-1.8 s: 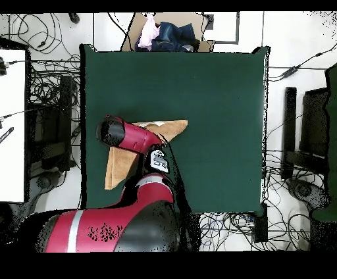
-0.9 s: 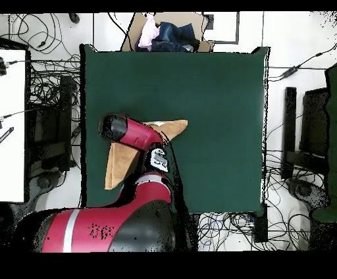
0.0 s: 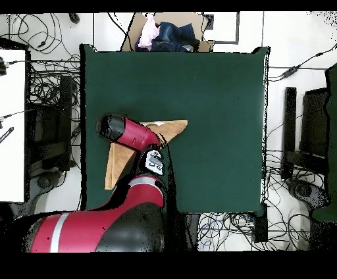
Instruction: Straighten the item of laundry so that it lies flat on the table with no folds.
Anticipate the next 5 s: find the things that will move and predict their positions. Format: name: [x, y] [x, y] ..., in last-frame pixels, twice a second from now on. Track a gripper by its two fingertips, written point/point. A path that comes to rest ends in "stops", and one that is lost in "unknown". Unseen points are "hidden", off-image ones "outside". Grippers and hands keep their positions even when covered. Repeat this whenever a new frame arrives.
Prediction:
gripper: [115, 121]/[123, 126] [114, 121]/[123, 126] [111, 124]/[119, 128] [105, 128]/[113, 133] [105, 127]/[114, 131] [106, 126]/[114, 131] [108, 127]/[114, 131] [112, 130]/[112, 130] [112, 130]/[112, 130] [104, 126]/[113, 130] [105, 125]/[113, 130]

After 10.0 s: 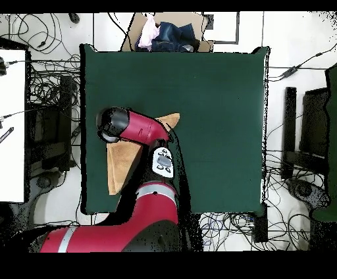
gripper: [116, 129]/[116, 129] [113, 132]/[122, 136] [112, 134]/[121, 139] [109, 134]/[118, 139] [102, 133]/[110, 138] [92, 134]/[101, 139] [90, 133]/[99, 138] [89, 132]/[98, 136] [89, 132]/[98, 137] [94, 133]/[103, 138] [104, 127]/[113, 133]

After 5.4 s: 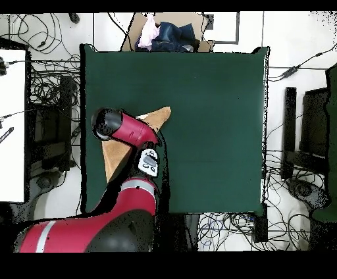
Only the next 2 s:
gripper: [108, 124]/[116, 129] [105, 124]/[114, 129] [105, 124]/[114, 129] [105, 124]/[114, 129] [110, 126]/[110, 126]

